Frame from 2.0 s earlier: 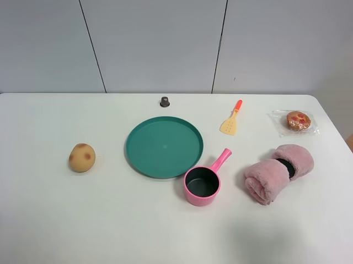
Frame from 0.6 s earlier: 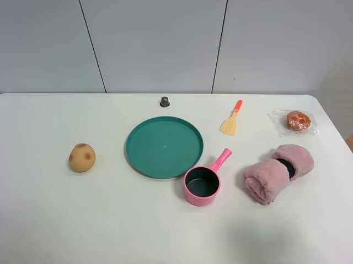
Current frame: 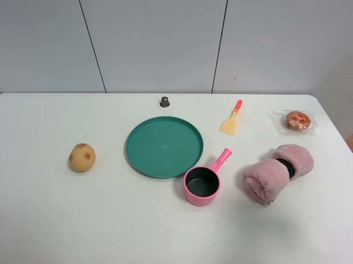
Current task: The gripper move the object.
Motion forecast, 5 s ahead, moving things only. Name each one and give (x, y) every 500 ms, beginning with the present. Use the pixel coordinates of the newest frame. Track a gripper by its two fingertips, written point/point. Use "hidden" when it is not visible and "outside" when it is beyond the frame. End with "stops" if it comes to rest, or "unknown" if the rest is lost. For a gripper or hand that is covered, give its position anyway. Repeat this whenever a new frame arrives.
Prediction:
rolled pink towel with black band: (279, 173) (279, 173) (279, 173) (279, 173) (279, 173) (279, 173) (280, 174) (282, 172) (293, 103) (280, 40) (195, 58)
black robot gripper: outside (341, 146)/(352, 179) (322, 146)/(341, 178) (303, 145)/(330, 176) (286, 147)/(317, 177) (273, 157)/(302, 185) (274, 160)/(296, 183) (278, 159)/(292, 176) (282, 88)/(283, 102) (266, 24)/(261, 39) (186, 53)/(186, 69)

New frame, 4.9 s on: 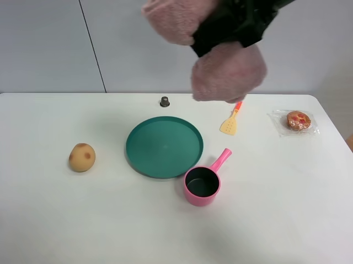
rolled pink towel with black band: (207, 45) (129, 128) (108, 159) (98, 186) (98, 195) (101, 198) stops
black robot gripper: (197, 38)/(196, 55) (123, 130)/(130, 144) (104, 162)/(112, 173) (95, 192)/(104, 204) (94, 200)/(103, 214) (95, 202)/(103, 217) (95, 200)/(101, 217) (93, 189)/(95, 213) (76, 164)/(57, 170) (101, 145)/(75, 142) (218, 83)/(184, 90)

